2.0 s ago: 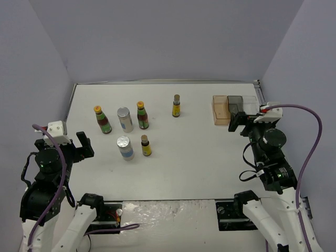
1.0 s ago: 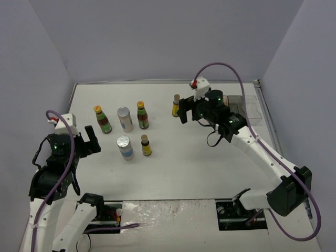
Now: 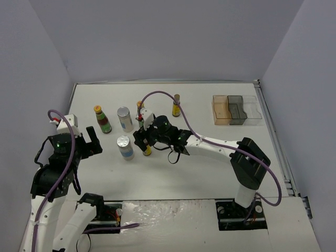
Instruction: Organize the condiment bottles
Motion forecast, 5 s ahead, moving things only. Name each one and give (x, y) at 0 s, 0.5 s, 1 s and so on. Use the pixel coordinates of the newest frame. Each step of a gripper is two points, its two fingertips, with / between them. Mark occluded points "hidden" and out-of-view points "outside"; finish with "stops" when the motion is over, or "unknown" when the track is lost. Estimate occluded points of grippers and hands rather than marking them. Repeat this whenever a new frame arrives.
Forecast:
small yellow-label bottle: (146, 146) (150, 146) (173, 137) (224, 110) (254, 94) (253, 99) stops
robot's right gripper: (134, 144)/(144, 133) (139, 141)/(142, 138) (173, 117)/(176, 115) (247, 80)/(251, 81) (253, 85)/(257, 85) (253, 89)/(256, 90) (253, 90)/(256, 91) (249, 87)/(260, 89) (205, 74)/(222, 71) (166, 101)/(179, 94) (170, 105)/(177, 101)

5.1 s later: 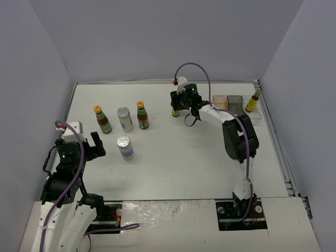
small yellow-label bottle: (176, 106) (201, 106) (242, 107) (257, 108) (256, 109) (255, 110) hidden (256, 111) stops
silver-lid shaker with blue label: (125, 148) (125, 148) (125, 148) (125, 148) (125, 148) (125, 148) (125, 148) (125, 148) (125, 148) (127, 148) (142, 139)
robot's left gripper: (80, 146)/(101, 142) (80, 146)/(101, 142) (80, 147)/(101, 142) (80, 147)/(101, 142) (80, 146)/(101, 142) (80, 146)/(101, 142) (80, 147)/(101, 142) (78, 143)/(100, 138) (73, 143)/(95, 138) stops
robot's right gripper: (171, 104)/(176, 102) (189, 103)/(194, 102) (253, 92)/(259, 94) (257, 102)/(262, 104) (255, 105)/(260, 106) (253, 108)/(259, 110) (253, 90)/(268, 96) (169, 113)/(186, 106) (125, 149)/(136, 134) (116, 155)/(125, 141) (130, 151)/(136, 142)

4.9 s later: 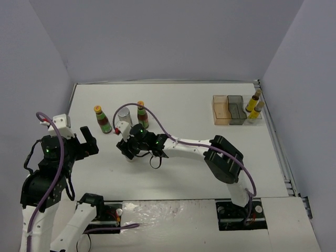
silver-lid shaker with blue label: (128, 149) (196, 101) (241, 93) (237, 98) stops
silver-lid shaker with blue label: (125, 120) (125, 120) (125, 120) (125, 120) (125, 120) (125, 120) (125, 120) (125, 120) (126, 123) (137, 132) (165, 136)
robot's left gripper: (73, 145)/(95, 139) (83, 146)/(104, 142) (87, 148)/(107, 144) (86, 147)/(106, 143) (87, 146)/(107, 143) (93, 146)/(112, 144) (104, 127)/(123, 124) (114, 114)/(132, 112) (121, 115)/(129, 114) (133, 130)/(143, 131) (168, 123)/(177, 126)
robot's right gripper: (123, 152)/(128, 144) (189, 101)/(199, 97) (237, 89)/(246, 90) (233, 94)/(241, 94) (233, 95)/(241, 96) (233, 87)/(249, 89) (237, 75)/(255, 80) (229, 98)/(247, 102) (227, 103)/(245, 106) (225, 109)/(243, 111) (223, 114)/(242, 114)

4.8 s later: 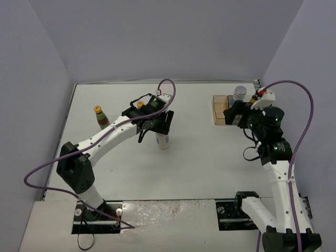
silver-lid shaker with blue label: (162, 137) (172, 135) (176, 134) (176, 134) (176, 134) (207, 113) (239, 102) (241, 104) (240, 107) stops
robot's left gripper: (159, 127)/(168, 130) (174, 125)/(184, 129) (163, 117)/(181, 123) (108, 137)/(129, 137) (90, 148)/(111, 145) stops
robot's right gripper: (224, 112)/(243, 113) (222, 116)/(241, 116) (210, 120)/(228, 118) (175, 134)/(190, 125) (169, 135)/(181, 128) (194, 122)/(203, 118) (241, 91)/(252, 92) (237, 100)/(246, 101) (234, 106)/(245, 108) (217, 91)/(234, 90) (152, 109)/(165, 99)

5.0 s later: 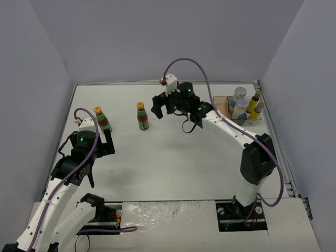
red sauce bottle with yellow cap: (142, 116) (142, 116) (151, 113) (183, 100) (214, 92) (222, 95) stops
robot's left gripper: (90, 147)/(110, 143) (90, 147)/(110, 143) (90, 147)/(111, 144) (90, 147)/(111, 144) (91, 147)/(111, 144) (91, 147)/(111, 144) (91, 147)/(112, 144) (92, 147)/(112, 144) (91, 144)/(111, 140) (86, 123)/(105, 116) (96, 115)/(109, 111)
robot's right gripper: (152, 109)/(165, 99) (132, 114)/(144, 104) (137, 114)/(141, 110) (169, 104)/(175, 101) (215, 84)/(221, 83) (218, 90)/(225, 90) (218, 90)/(224, 90) (215, 89)/(228, 88) (224, 76)/(243, 77) (227, 86)/(246, 88) (221, 106)/(239, 106)

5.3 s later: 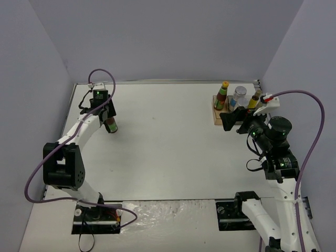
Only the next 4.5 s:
red sauce bottle with yellow cap: (109, 120) (154, 126) (177, 130) (177, 130) (177, 130) (177, 130) (177, 130) (202, 113) (224, 102) (228, 101)
robot's left gripper: (106, 113)/(112, 112) (159, 117)/(164, 118) (176, 122)/(186, 126) (170, 113)/(187, 119) (117, 115)/(136, 115) (87, 141)/(107, 136) stops
robot's right gripper: (220, 114)/(239, 113) (220, 118)/(238, 117) (220, 121)/(239, 120) (219, 120)/(237, 118) (188, 122)/(205, 116) (169, 126)/(184, 118) (171, 125)/(176, 122) (195, 110)/(201, 109) (227, 92)/(233, 92) (225, 93)/(231, 93)

